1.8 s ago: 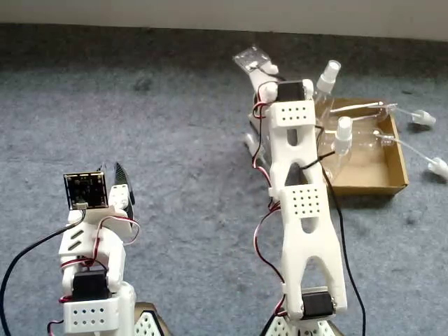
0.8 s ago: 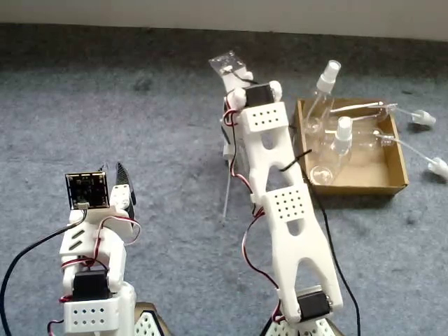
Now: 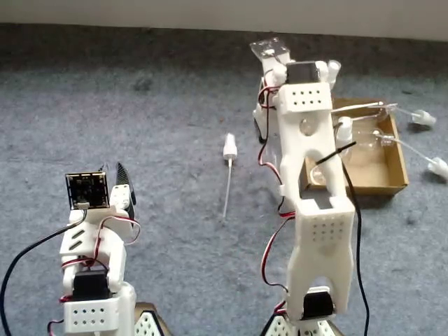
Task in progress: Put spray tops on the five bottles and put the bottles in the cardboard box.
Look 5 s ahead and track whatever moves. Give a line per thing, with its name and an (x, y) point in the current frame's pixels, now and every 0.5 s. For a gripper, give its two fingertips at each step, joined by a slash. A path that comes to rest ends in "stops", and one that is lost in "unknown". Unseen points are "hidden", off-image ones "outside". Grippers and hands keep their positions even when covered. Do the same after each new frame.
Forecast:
clear plastic bottle: (281, 150) (285, 171) (283, 198) (283, 215) (285, 223) (286, 228) (288, 228) stops
left gripper: (105, 164)/(118, 162) (105, 164)/(118, 162) (105, 164)/(118, 162) (105, 164)/(118, 162) (105, 164)/(118, 162) (105, 164)/(118, 162) (105, 164)/(118, 162) (105, 164)/(118, 162) (105, 164)/(118, 162) (105, 164)/(118, 162) (112, 170)/(126, 169)
right gripper: (262, 142)/(295, 137) (264, 154)/(297, 149) (261, 184)/(294, 176) (261, 206)/(293, 197) (263, 214)/(296, 205) (265, 218)/(298, 209) (266, 217)/(300, 208) (267, 221)/(301, 212) (270, 233)/(302, 224) (267, 224)/(300, 216) (267, 221)/(301, 214)

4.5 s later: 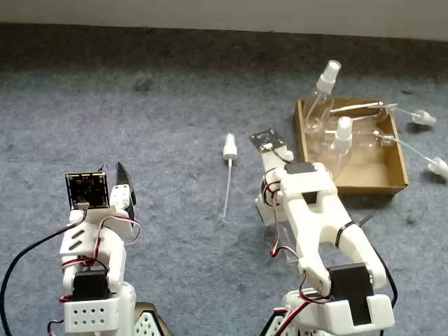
white spray top with tube: (229, 171) (229, 171) (229, 171) (229, 171) (229, 171) (229, 171) (229, 171) (225, 170) (212, 154) (181, 130) (155, 144)
clear plastic bottle: (288, 228) (290, 227) (292, 226) (292, 229) (290, 228) (290, 225) (291, 225) (291, 225) (289, 222) (270, 220) (237, 213)
left gripper: (105, 164)/(118, 162) (112, 170)/(126, 169) (120, 175)/(134, 175) (140, 174)/(154, 175) (176, 169)/(191, 173) (207, 159)/(227, 168) (215, 147)/(243, 155) (219, 145)/(237, 150) (210, 126)/(226, 131) (178, 97)/(197, 101) (150, 107)/(174, 111)
right gripper: (267, 224)/(300, 216) (267, 221)/(301, 214) (267, 218)/(302, 211) (266, 220)/(301, 212) (264, 215)/(301, 209) (266, 212)/(302, 206) (266, 212)/(302, 206) (266, 212)/(302, 206) (262, 205)/(298, 199) (238, 207)/(272, 193) (203, 206)/(233, 186)

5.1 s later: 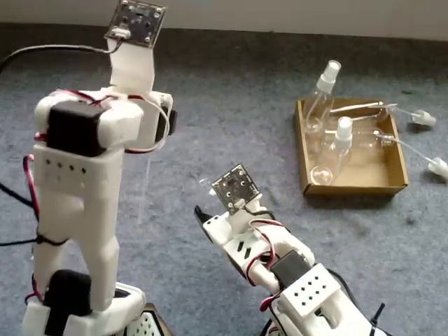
white spray top with tube: (150, 148) (140, 144) (154, 147) (164, 151) (156, 153) (154, 121) (151, 127) (167, 148) (194, 174) (203, 186) (206, 189)
clear plastic bottle: (230, 211) (219, 209) (220, 207) (221, 205) (218, 210) (209, 215) stops
left gripper: (144, 111)/(169, 116) (120, 96)/(153, 97) (138, 98)/(172, 102) (149, 105)/(184, 112) (134, 120)/(168, 120) (122, 95)/(154, 84) (118, 101)/(151, 93) (139, 121)/(170, 119) (177, 148)/(203, 155) (193, 161)/(216, 171) (197, 164)/(220, 173)
right gripper: (196, 206)/(225, 184) (186, 202)/(210, 183) (190, 199)/(216, 178) (193, 197)/(221, 175) (191, 203)/(216, 181) (181, 209)/(204, 186) (181, 209)/(204, 186) (181, 209)/(204, 186) (184, 208)/(208, 185) (186, 208)/(213, 185) (189, 208)/(218, 186)

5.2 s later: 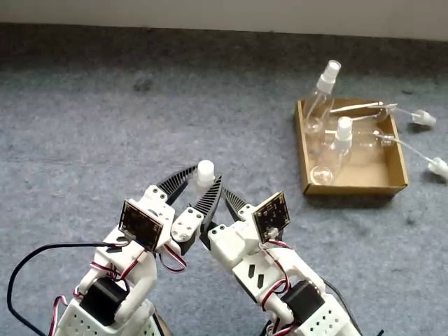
white spray top with tube: (207, 190) (219, 177) (235, 167) (231, 155) (221, 143) (212, 132) (195, 136) (197, 155) (202, 170) (192, 168) (216, 175)
clear plastic bottle: (212, 213) (220, 207) (237, 192) (230, 182) (217, 174) (204, 166) (186, 169) (186, 182) (192, 190) (184, 188) (192, 177)
left gripper: (199, 165)/(222, 174) (188, 158)/(228, 177) (174, 152)/(214, 170) (176, 164)/(211, 179) (183, 181)/(210, 192) (190, 197)/(209, 205) (183, 197)/(200, 204) (173, 188)/(191, 195) (176, 183)/(194, 191) (178, 183)/(199, 192) (168, 174)/(187, 178)
right gripper: (190, 208)/(221, 188) (199, 192)/(230, 177) (214, 178)/(245, 164) (208, 166)/(242, 153) (197, 155)/(234, 143) (186, 144)/(227, 134) (167, 149)/(211, 136) (166, 167)/(213, 151) (171, 177)/(221, 158) (162, 175)/(212, 156) (179, 172)/(206, 149)

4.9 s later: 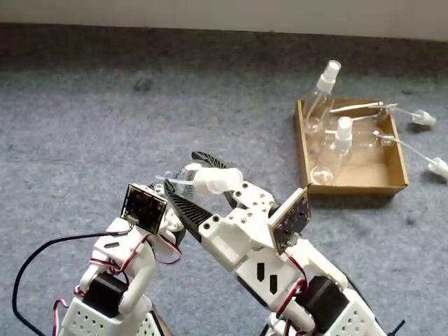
white spray top with tube: (204, 181) (266, 149) (378, 141) (372, 133) (378, 138) (396, 138) (386, 150) (382, 152) (387, 148) (392, 144) (395, 144)
clear plastic bottle: (177, 184) (254, 150) (361, 141) (352, 134) (360, 141) (381, 145) (373, 160) (370, 164) (375, 161) (380, 159) (383, 159)
left gripper: (166, 176)/(187, 181) (178, 166)/(187, 169) (152, 155)/(162, 157) (109, 170)/(118, 170) (116, 203)/(127, 203) (125, 232)/(137, 234) (128, 242)/(141, 244) stops
right gripper: (166, 179)/(193, 154) (232, 141)/(262, 127) (354, 124)/(398, 133) (344, 118)/(392, 128) (354, 122)/(397, 132) (382, 120)/(418, 133) (376, 135)/(406, 148) (370, 141)/(400, 152) (372, 137)/(402, 148) (375, 132)/(405, 144) (377, 134)/(407, 146)

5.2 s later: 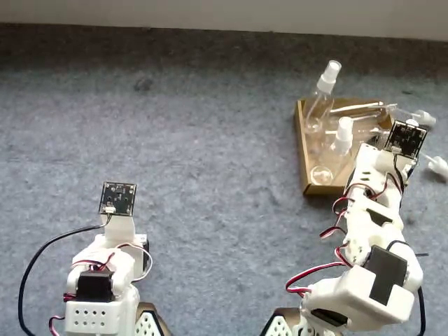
right gripper: (378, 135)/(408, 147) (382, 133)/(420, 147) (398, 113)/(442, 132) (396, 106)/(447, 122) (353, 125)/(377, 128) (340, 150)/(350, 150) (309, 160)/(317, 160) (294, 187)/(302, 187) (289, 211)/(297, 212) (287, 228)/(296, 229) (285, 236)/(294, 236)

